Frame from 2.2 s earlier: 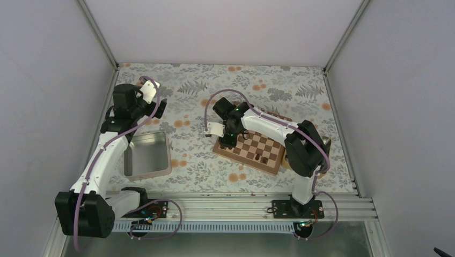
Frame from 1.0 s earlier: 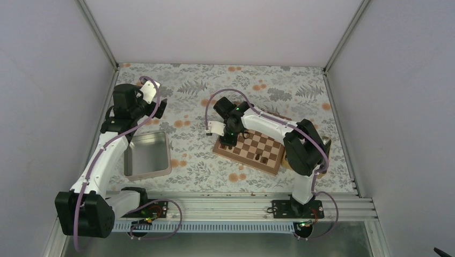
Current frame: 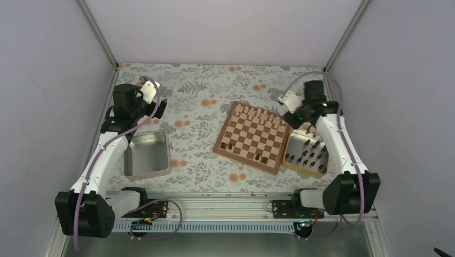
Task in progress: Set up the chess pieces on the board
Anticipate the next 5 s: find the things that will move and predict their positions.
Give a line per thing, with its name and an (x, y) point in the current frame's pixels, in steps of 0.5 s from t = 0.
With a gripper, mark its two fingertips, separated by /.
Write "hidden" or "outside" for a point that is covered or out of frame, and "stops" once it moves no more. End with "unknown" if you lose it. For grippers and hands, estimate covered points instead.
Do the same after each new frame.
dark chess bishop: (307, 143) (307, 143) (307, 143) (307, 143) (307, 143) (307, 141) (305, 133) (283, 128) (262, 137) (242, 146) (238, 148)
robot's right gripper: (284, 119)/(291, 113) (300, 139)/(308, 135) (305, 138)/(313, 136) (305, 142)/(312, 139) (305, 143)/(311, 141) (307, 141)/(309, 140) (309, 132)/(311, 131) (278, 124)/(280, 123) (253, 137)/(254, 135) (241, 146)/(241, 144) (238, 149)/(238, 147)

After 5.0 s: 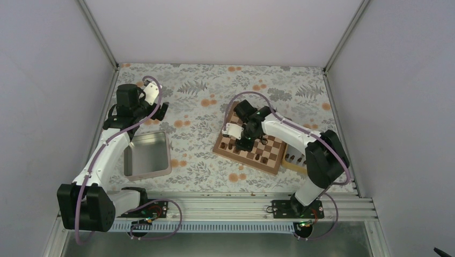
robot's right gripper: (238, 149)/(238, 147) (238, 149)/(238, 146) (237, 148)/(237, 145) (237, 149)/(238, 146) (238, 147)/(240, 141) (291, 123)/(298, 118) (318, 141)/(326, 138) (318, 139)/(326, 137) (316, 142)/(323, 141) stops

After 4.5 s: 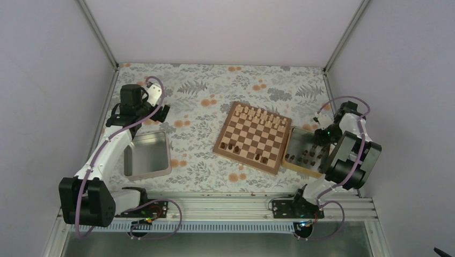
dark chess king: (316, 145) (317, 140) (300, 133) (270, 124) (253, 139) (246, 149) stops
robot's right gripper: (316, 142)/(321, 141) (317, 141)/(319, 141) (310, 129)/(312, 127) (270, 122)/(271, 120) (249, 138)/(251, 136) (246, 148)/(247, 146) (242, 149)/(243, 147) (243, 148)/(244, 146) (243, 149)/(244, 146) (243, 151)/(244, 146) (246, 145)/(249, 137)

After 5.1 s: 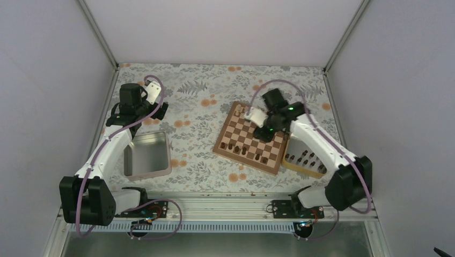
dark chess rook: (305, 153) (305, 153) (305, 153) hidden hidden hidden hidden hidden hidden (273, 144) (273, 157)
robot's right gripper: (255, 137)/(259, 129) (305, 138)/(314, 134) (312, 143)/(320, 140) (302, 156)/(308, 152) (302, 154)/(309, 151) (302, 153)/(308, 151) (305, 151)/(307, 150) (308, 144)/(310, 143) (279, 129)/(281, 128) (273, 145)/(274, 143) (272, 158)/(274, 156)

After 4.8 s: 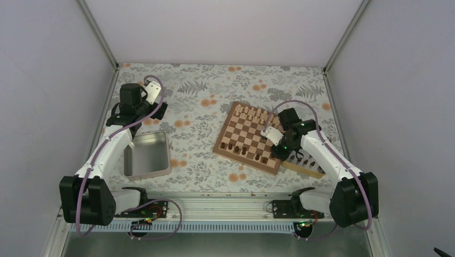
robot's right gripper: (273, 155)/(275, 153) (271, 158)/(273, 156) (272, 160)/(273, 158) (272, 161)/(274, 159) (271, 161)/(274, 157) (276, 153)/(280, 149) (321, 144)/(327, 143) (322, 142)/(329, 140) (324, 142)/(330, 141) stops

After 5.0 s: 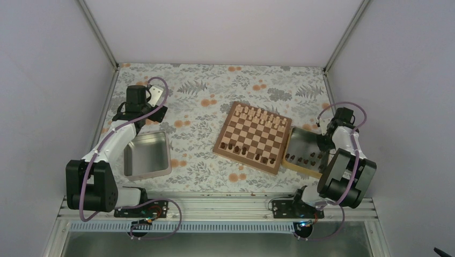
dark chess queen: (324, 148) (324, 148) (324, 148) (324, 149) (322, 147) (312, 135) (279, 131) (255, 143) (251, 150) stops
robot's right gripper: (324, 145)/(329, 144) (324, 146)/(329, 145) (324, 147)/(329, 146) (325, 147)/(328, 146) (325, 147)/(327, 146) (321, 137)/(323, 136) (274, 124)/(276, 123) (252, 142)/(253, 140) (251, 150)/(252, 149) stops

